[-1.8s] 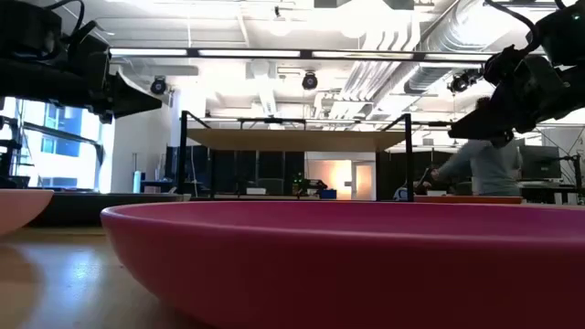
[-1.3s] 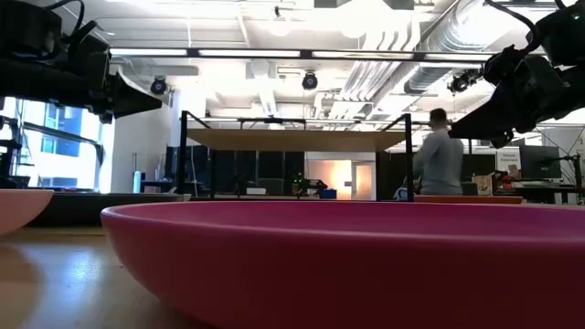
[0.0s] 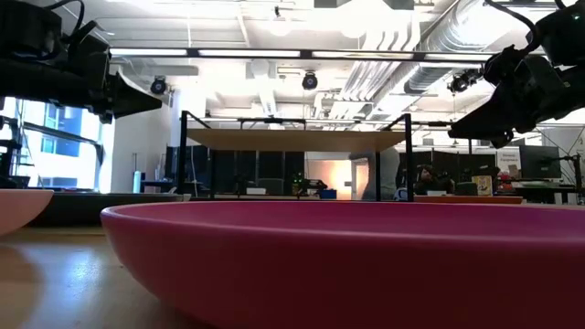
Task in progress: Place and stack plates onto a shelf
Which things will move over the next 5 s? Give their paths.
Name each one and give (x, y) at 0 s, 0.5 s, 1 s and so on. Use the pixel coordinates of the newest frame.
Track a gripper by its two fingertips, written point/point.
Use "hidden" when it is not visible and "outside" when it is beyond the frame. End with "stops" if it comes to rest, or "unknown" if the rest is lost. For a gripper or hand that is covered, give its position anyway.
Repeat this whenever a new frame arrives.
robot's left gripper: (162, 106)/(163, 105) (162, 106)/(163, 105) (162, 106)/(163, 105) (162, 106)/(163, 105) (162, 106)/(163, 105) (162, 106)/(163, 105) (162, 106)/(163, 105) (162, 107)/(162, 106) (158, 49)/(158, 49) (163, 7)/(163, 6) outside
robot's right gripper: (452, 130)/(450, 135) (452, 130)/(450, 134) (452, 130)/(450, 134) (449, 126)/(448, 132) (442, 108)/(441, 116) (439, 45)/(438, 53) (461, 6)/(460, 15) outside (435, 10)/(438, 15) (444, 45)/(447, 48) (443, 81)/(446, 82)

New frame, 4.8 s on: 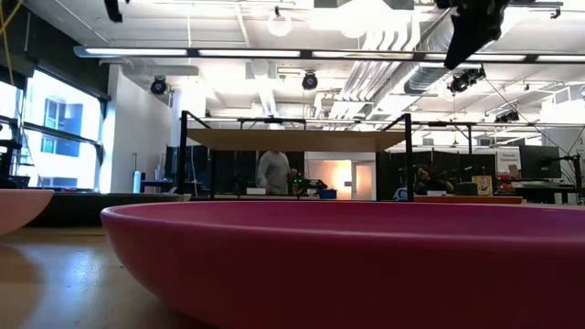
orange plate: (468, 203) (468, 203) (468, 203) (468, 203) (468, 203) (468, 203) (468, 203) (468, 203) (471, 203) (472, 196) (472, 186)
robot's left gripper: outside outside outside (179, 0)/outside (178, 1)/(179, 0) (178, 1)/(179, 0) (184, 9)/(184, 9) stops
robot's right gripper: (446, 70)/(448, 72) (449, 101)/(451, 101) (451, 117)/(451, 117) (472, 154)/(468, 156) (484, 178)/(475, 178) (499, 192)/(486, 191) (500, 204)/(487, 202) (504, 214)/(492, 210) (497, 211)/(496, 211) (487, 195)/(487, 195) (482, 177)/(482, 177)

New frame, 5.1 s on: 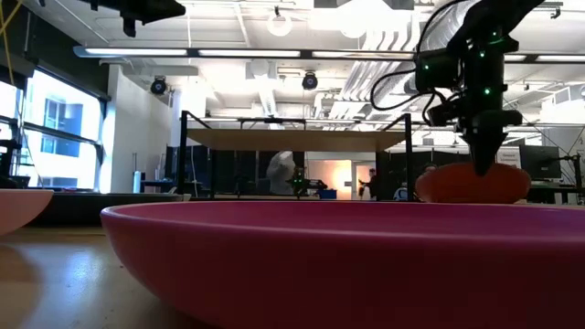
orange plate: (473, 185) (474, 173) (457, 142) (427, 101) (396, 85) (357, 84) (338, 107) (342, 121) stops
robot's right gripper: (480, 174)/(480, 174) (479, 161)/(479, 161) (453, 126)/(453, 126) (430, 90)/(430, 90) (403, 75)/(403, 75) (373, 83)/(373, 83) (360, 106)/(360, 106) (366, 119)/(366, 119) stops

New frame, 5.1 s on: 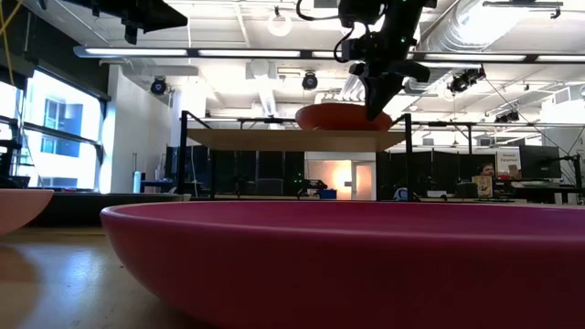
magenta plate: (379, 263) (379, 263) (379, 263) (379, 263) (379, 263) (379, 263) (379, 263) (380, 263) (383, 260) (386, 257) (388, 241)
robot's right gripper: (369, 120)/(369, 120) (365, 119)/(365, 119) (365, 120)/(365, 120) (366, 120)/(365, 120) (366, 117)/(362, 116) (362, 82)/(358, 84) (373, 58)/(371, 67) (392, 56)/(391, 70) (429, 130)/(426, 139) (410, 210)/(409, 211) (405, 225)/(405, 224)

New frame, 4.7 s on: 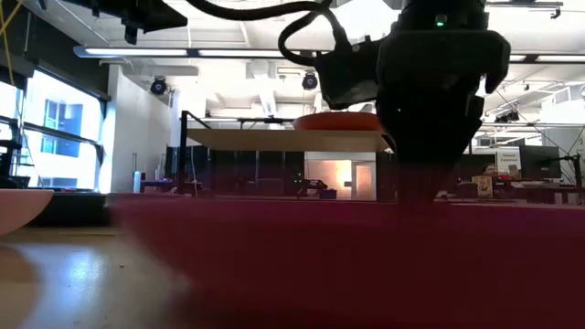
magenta plate: (387, 256) (389, 231) (392, 207) (371, 147) (316, 35) (318, 52) (340, 82) (334, 101) (340, 106) (341, 111) (342, 115)
robot's right gripper: (406, 226)/(406, 224) (417, 226)/(417, 226) (402, 161)/(402, 161) (370, 105)/(370, 105) (352, 60)/(352, 60) (357, 58)/(357, 58) (373, 78)/(373, 78) (365, 95)/(365, 95) (368, 100)/(368, 100) (368, 106)/(368, 106) (368, 106)/(370, 107)

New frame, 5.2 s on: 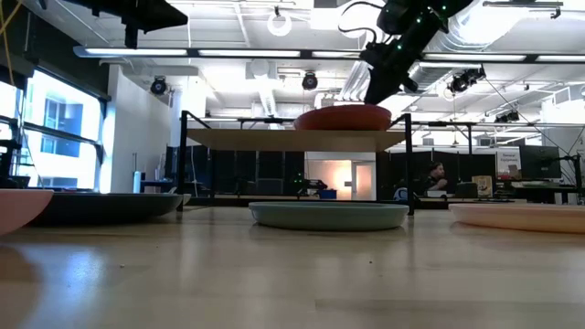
robot's left gripper: (188, 22)/(189, 21) (190, 24)/(190, 23) (194, 21)/(194, 20) (172, 59)/(172, 59) (140, 89)/(141, 88) (121, 117)/(124, 116) (118, 155)/(121, 154) (125, 171)/(131, 170) (121, 185)/(125, 184) (123, 193)/(127, 193) (112, 189)/(116, 190)
robot's right gripper: (365, 104)/(369, 105) (363, 101)/(367, 103) (360, 83)/(364, 85) (360, 76)/(364, 78) (360, 76)/(364, 79) (362, 78)/(365, 81) (364, 79)/(367, 82) (364, 79)/(367, 82) (367, 82)/(370, 84) stops

